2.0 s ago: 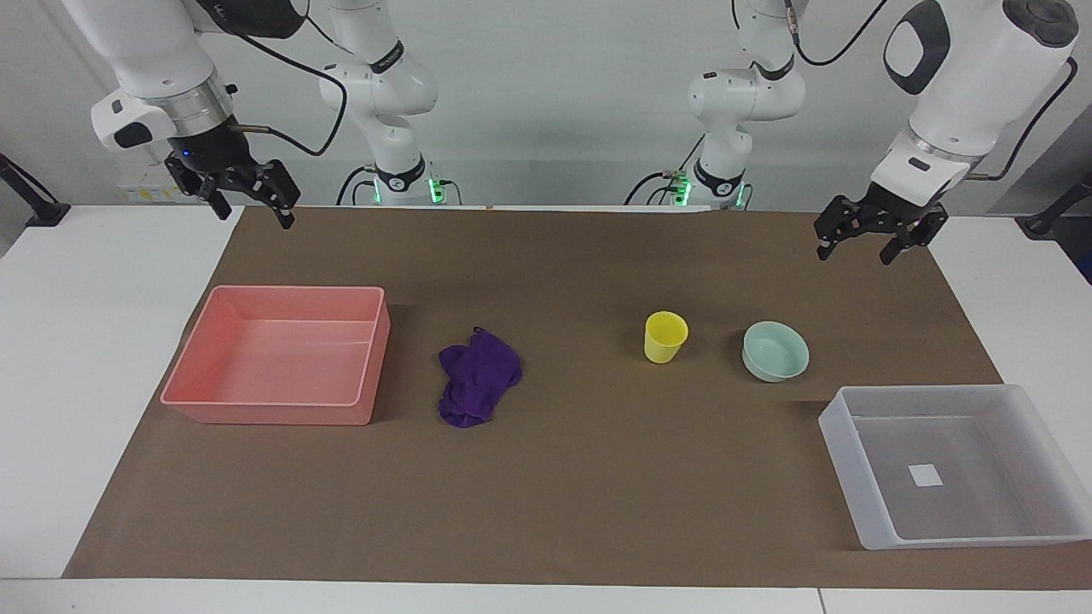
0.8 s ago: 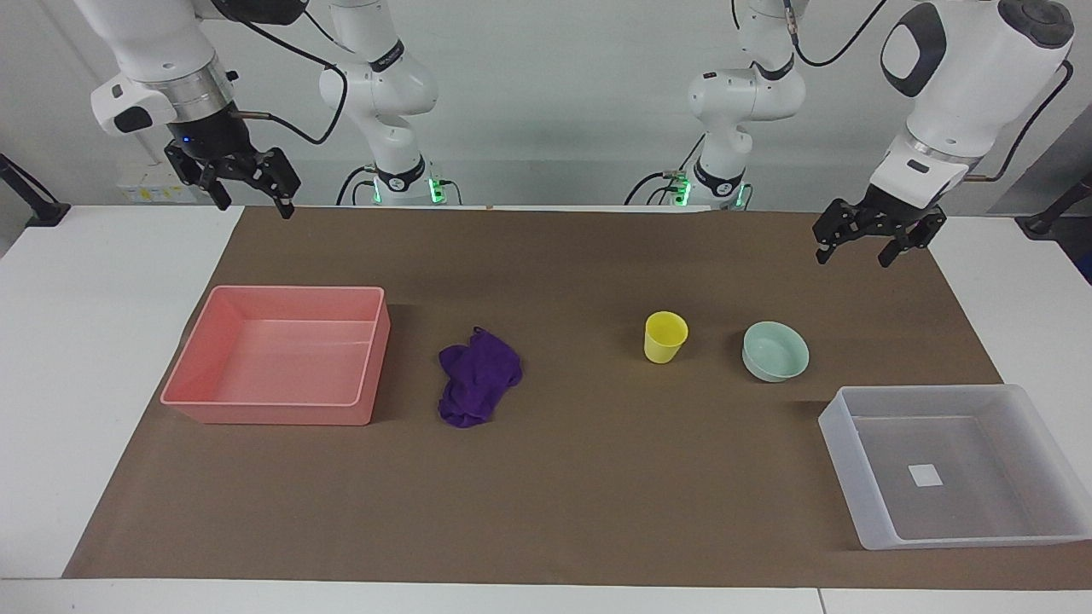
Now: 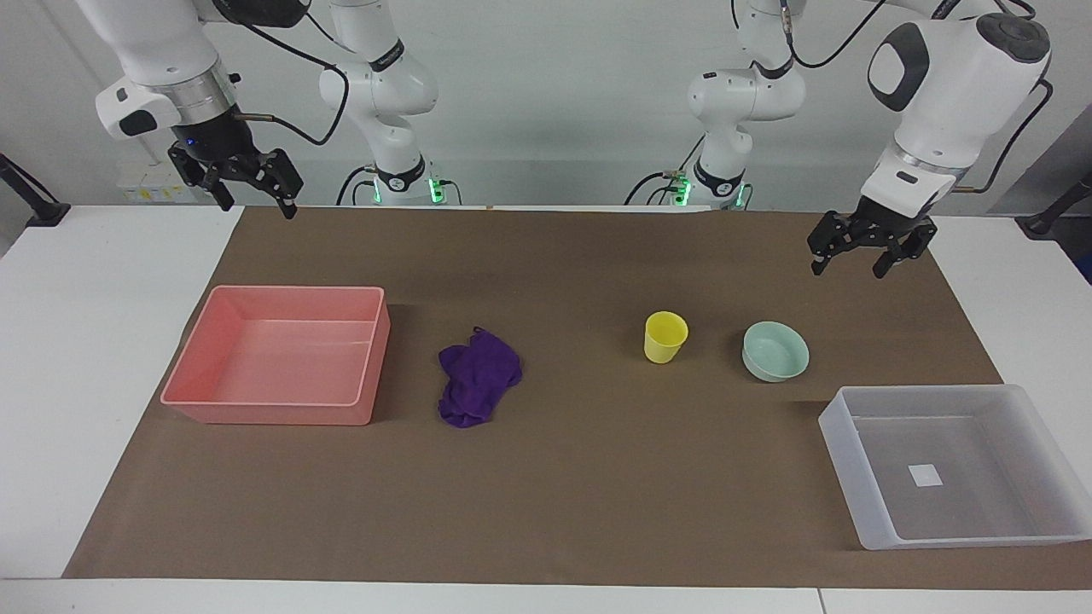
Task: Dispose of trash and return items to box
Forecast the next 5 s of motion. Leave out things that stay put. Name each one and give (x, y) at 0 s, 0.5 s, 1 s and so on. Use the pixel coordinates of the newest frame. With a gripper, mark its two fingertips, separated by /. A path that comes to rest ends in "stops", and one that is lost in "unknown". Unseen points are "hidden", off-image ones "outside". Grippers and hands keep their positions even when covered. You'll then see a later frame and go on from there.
purple cloth: (478, 377) (478, 377) (478, 377) (478, 377) (478, 377) (478, 377) (478, 379) (477, 380) (474, 370) (456, 337) (404, 314)
pale green bowl: (775, 351) (775, 351) (775, 351) (775, 351) (775, 351) (775, 354) (782, 358) (826, 356) (900, 376) (956, 423) (966, 461)
robot's left gripper: (815, 280)/(870, 283) (801, 305)/(853, 306) (786, 331)/(833, 331) (785, 348)/(830, 347) (785, 352)/(829, 350) (794, 361)/(807, 360) (809, 360)/(810, 359) (887, 343)/(888, 343) (932, 371)/(934, 371) (995, 417)/(996, 417) (994, 455)/(995, 454)
robot's right gripper: (233, 206)/(292, 213) (235, 213)/(294, 220) (242, 253)/(300, 259) (341, 336)/(396, 338) (417, 368)/(466, 368) (444, 381)/(492, 378) (448, 384)/(491, 382) (468, 387)/(475, 386) (468, 363)/(471, 363) (452, 313)/(456, 313) (388, 286)/(391, 286)

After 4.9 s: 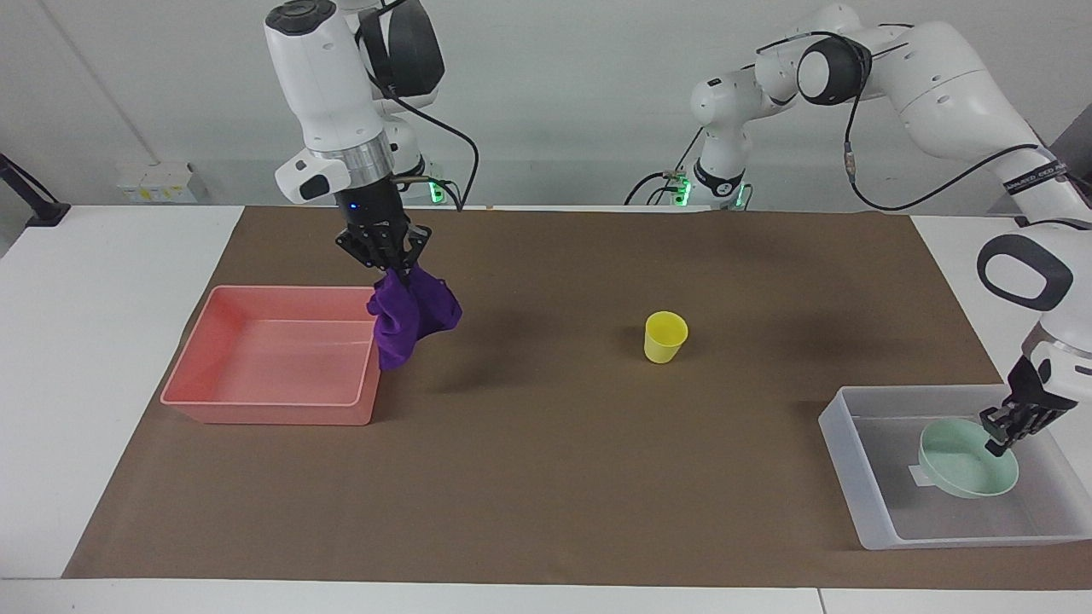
purple cloth: (411, 314) (371, 316) (272, 323) (279, 340) (302, 360) stops
pale green bowl: (967, 459) (959, 469) (930, 471) stops
robot's left gripper: (998, 451)/(1000, 451) (973, 467)/(974, 466) (958, 465)/(960, 465) (950, 464)/(980, 458) (915, 415)/(969, 413) (817, 353)/(872, 358) (727, 335)/(778, 342) (674, 329)/(721, 336) (667, 331)/(709, 338) (677, 340)/(687, 341) (686, 342)/(687, 342)
robot's right gripper: (401, 287)/(405, 287) (308, 292)/(311, 292) (255, 296)/(258, 296) (266, 324)/(270, 324) (288, 346)/(291, 346) (290, 362)/(302, 362) (265, 358)/(312, 361) (251, 323)/(302, 327) (230, 277)/(284, 281) (240, 269)/(295, 274) (241, 229)/(298, 234)

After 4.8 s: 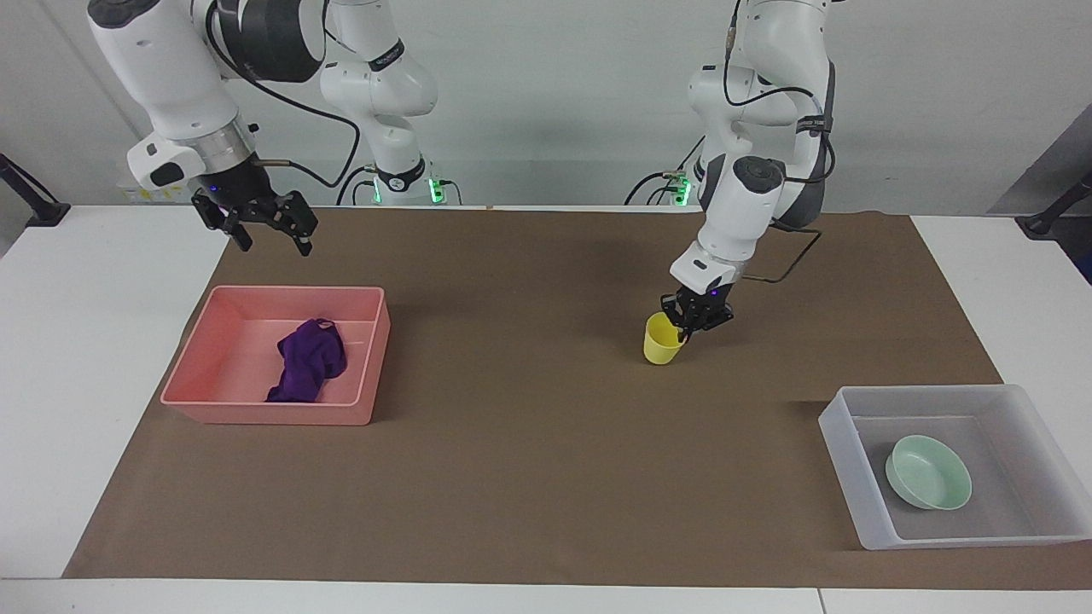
yellow cup: (665, 338) (679, 339) (792, 361) (834, 371) (928, 413) (953, 444) (947, 458) (936, 461) stops
robot's left gripper: (681, 341)/(682, 342) (740, 345)/(742, 345) (832, 361)/(834, 361) (918, 384)/(920, 384) (970, 411)/(971, 411) (980, 442)/(982, 442) (976, 458)/(977, 457) (958, 458)/(960, 458) (954, 456)/(957, 455) (946, 445)/(973, 442) (895, 387)/(939, 389)
robot's right gripper: (249, 247)/(305, 252) (236, 216)/(295, 220) (227, 210)/(287, 216) (232, 210)/(291, 215) (237, 210)/(296, 216) (239, 211)/(298, 216) (239, 212)/(297, 218) (241, 214)/(299, 220) stops

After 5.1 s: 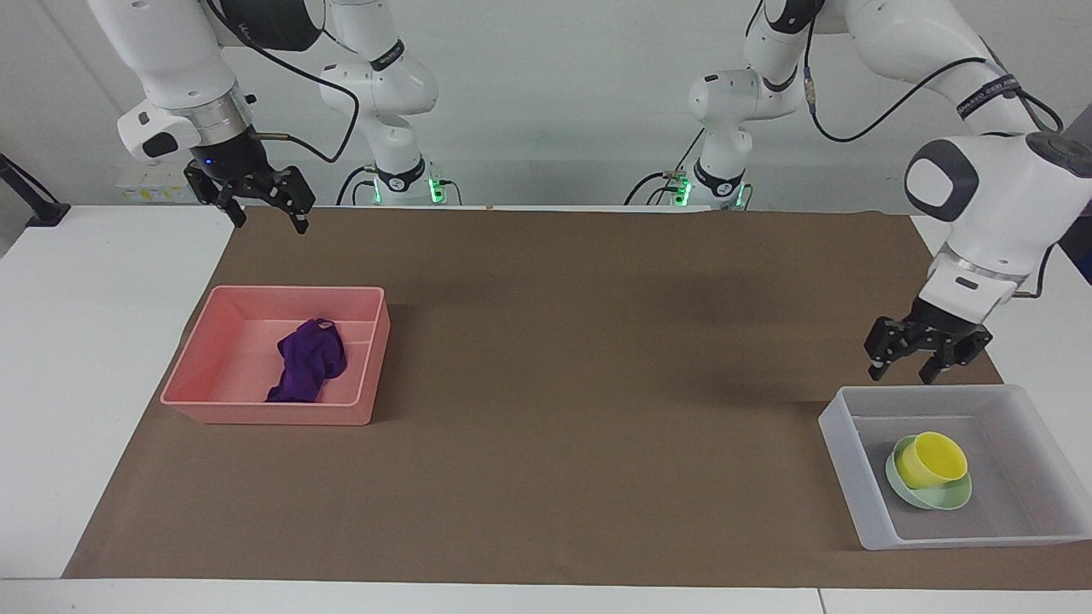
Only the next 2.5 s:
robot's left gripper: (883, 379)/(928, 381) (819, 295)/(871, 302) (809, 269)/(870, 278) (823, 254)/(886, 263) stops

